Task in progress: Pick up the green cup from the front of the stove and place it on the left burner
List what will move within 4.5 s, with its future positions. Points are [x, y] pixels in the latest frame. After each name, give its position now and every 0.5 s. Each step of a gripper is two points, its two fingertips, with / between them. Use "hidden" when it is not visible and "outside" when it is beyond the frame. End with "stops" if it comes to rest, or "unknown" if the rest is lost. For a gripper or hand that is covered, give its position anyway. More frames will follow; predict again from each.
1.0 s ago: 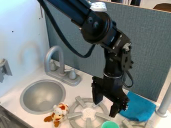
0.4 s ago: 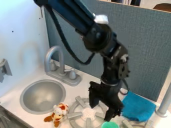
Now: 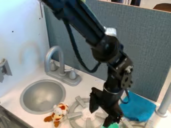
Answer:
green cup: [110, 127] [110, 127] [110, 127] [109, 127] [102, 126] [93, 110] [87, 105] [87, 107] [87, 108] [87, 108]
robot gripper: [92, 112]/[105, 127] [96, 117]/[108, 127] [100, 122]/[112, 127] [101, 127]/[105, 127] [91, 122]/[94, 125] [82, 103]/[86, 105] [78, 100]/[81, 102] [77, 102]/[82, 104] [76, 103]/[82, 106] [75, 104]/[83, 108]

